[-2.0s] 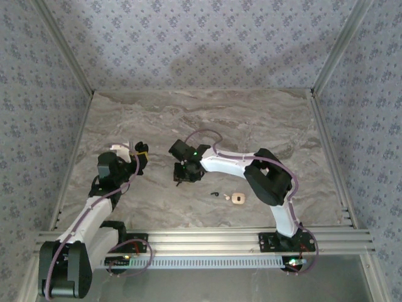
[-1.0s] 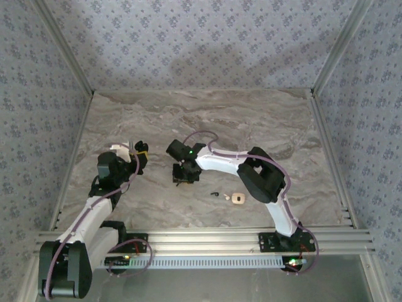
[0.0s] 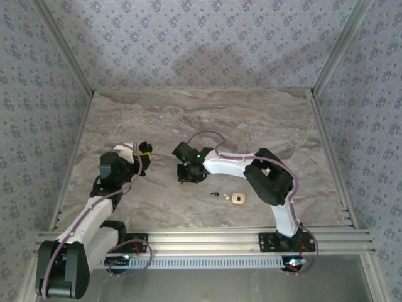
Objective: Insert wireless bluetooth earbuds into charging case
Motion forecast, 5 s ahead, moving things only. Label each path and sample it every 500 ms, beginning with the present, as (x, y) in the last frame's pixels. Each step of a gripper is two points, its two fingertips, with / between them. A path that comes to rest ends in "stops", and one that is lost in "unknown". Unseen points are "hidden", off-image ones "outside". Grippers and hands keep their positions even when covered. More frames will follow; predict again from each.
round black charging case: (145, 148) (165, 156) (184, 160) (191, 162) (193, 162) (193, 162) (193, 162) (195, 163) (193, 168) (191, 168) (190, 166)
robot's left gripper: (146, 154)/(148, 154) (165, 162)/(167, 163) (182, 165)/(184, 167) (189, 166)/(190, 169) (191, 167)/(192, 169) (192, 167)/(193, 169) (192, 167)/(193, 170) (193, 169)/(194, 171) (191, 171)/(192, 173) stops
robot's right gripper: (181, 178)/(185, 178) (199, 170)/(202, 170) (208, 159)/(211, 158) (202, 160)/(205, 158) (194, 160)/(197, 156) (192, 160)/(194, 157) (192, 164)/(195, 158) (196, 159)/(201, 150) (214, 160)/(221, 157) (215, 192)/(224, 194) (209, 194)/(218, 196)

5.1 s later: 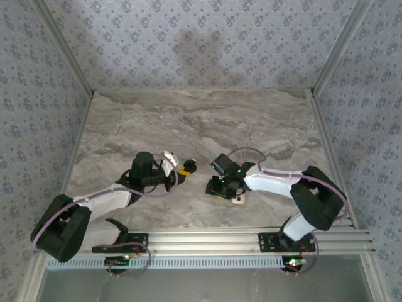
round black charging case: (190, 166) (187, 165) (185, 165) (183, 164) stops
robot's left gripper: (187, 171)/(189, 173) (184, 170)/(186, 173) (182, 169)/(183, 172) stops
robot's right gripper: (209, 193)/(217, 195) (211, 184)/(220, 186) (213, 184)/(222, 185) (208, 191)/(218, 192) (206, 194)/(217, 196) (207, 189)/(217, 190) (210, 185)/(219, 181) (210, 189)/(218, 185) (208, 192)/(215, 188) stops

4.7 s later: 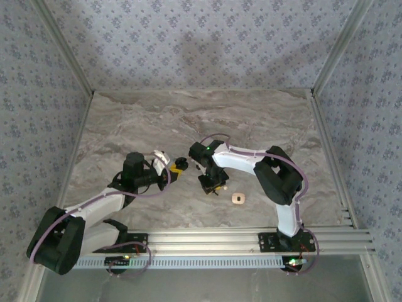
round black charging case: (182, 164) (182, 164) (182, 164) (182, 165) (187, 171) (191, 172) (191, 170) (191, 166) stops
robot's left gripper: (179, 169)/(181, 171) (179, 169)/(181, 171) (179, 169)/(181, 171) (179, 169)/(180, 171) (185, 177)/(186, 179) (188, 177)/(189, 179) (189, 175)/(190, 177) (190, 170)/(191, 172) stops
robot's right gripper: (209, 192)/(216, 189) (211, 193)/(217, 190) (212, 193)/(218, 190) (214, 191)/(218, 190) (215, 181)/(220, 180) (208, 164)/(213, 164) (194, 164)/(199, 163) (192, 164)/(197, 164) (193, 161)/(197, 160) (191, 158)/(195, 157) (190, 158)/(195, 158)

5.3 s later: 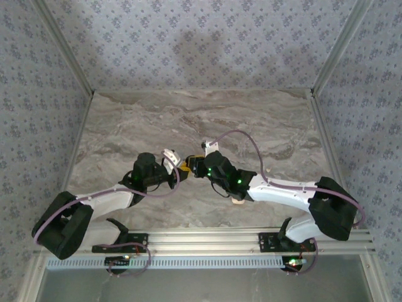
round black charging case: (191, 162) (190, 161) (190, 159) (192, 162) (194, 164) (195, 166) (197, 165) (202, 161) (198, 159) (193, 161) (190, 162)
robot's left gripper: (189, 166)/(191, 168) (189, 165)/(191, 167) (188, 165)/(190, 167) (190, 165)/(191, 168) (196, 170)/(197, 173) (196, 170)/(197, 173) (196, 167)/(197, 169) (199, 163)/(200, 163) (195, 163)/(198, 162) (191, 165)/(193, 164) (181, 167)/(190, 165)
robot's right gripper: (191, 158)/(195, 158) (192, 158)/(196, 158) (189, 158)/(197, 158) (192, 151)/(203, 150) (197, 157)/(205, 153) (194, 164)/(199, 160) (206, 159)/(212, 156) (233, 163)/(241, 165) (235, 166)/(244, 168) stops

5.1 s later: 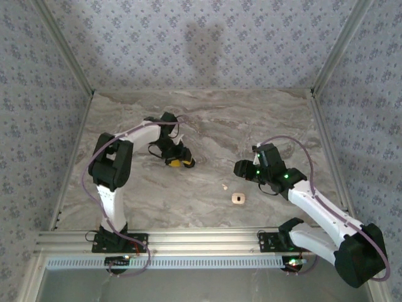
robot's left gripper: (179, 166)/(188, 164) (166, 158)/(178, 158) (157, 167)/(170, 165) (155, 171)/(169, 169) (155, 172)/(168, 169) (155, 171)/(168, 168) (157, 170)/(170, 167) (162, 161)/(174, 159) (168, 152)/(178, 155) (181, 153)/(189, 163) (191, 155)/(198, 166)
robot's right gripper: (236, 168)/(245, 170) (236, 168)/(246, 171) (236, 178)/(247, 180) (237, 198)/(252, 197) (231, 198)/(247, 197) (229, 199)/(244, 199) (232, 201)/(246, 200) (229, 188)/(241, 189) (226, 170)/(236, 173) (211, 155)/(218, 158) (199, 153)/(205, 155)

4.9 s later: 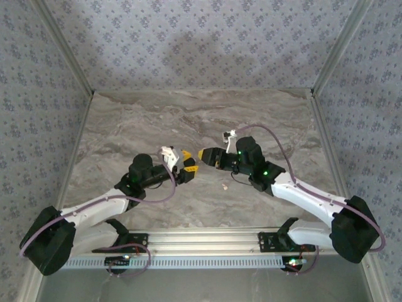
pale pink charging case: hidden hidden hidden (193, 155) (196, 158) (199, 163) (199, 165) (199, 167) (206, 171) (200, 174) (199, 173)
robot's left gripper: (191, 156)/(198, 167) (193, 152)/(200, 163) (195, 154)/(199, 159) (193, 155)/(195, 159) (199, 158)/(200, 163) (201, 164)/(201, 170) (201, 165)/(201, 171) (199, 162)/(200, 174) (195, 163)/(196, 180) (196, 169)/(197, 183) (198, 171)/(198, 181)
robot's right gripper: (200, 153)/(207, 155) (194, 154)/(200, 156) (190, 155)/(196, 157) (198, 150)/(208, 149) (210, 168)/(214, 154) (206, 171)/(205, 159) (204, 170)/(203, 162) (204, 170)/(204, 165) (211, 173)/(211, 169) (205, 175)/(205, 171) (203, 174)/(202, 171)

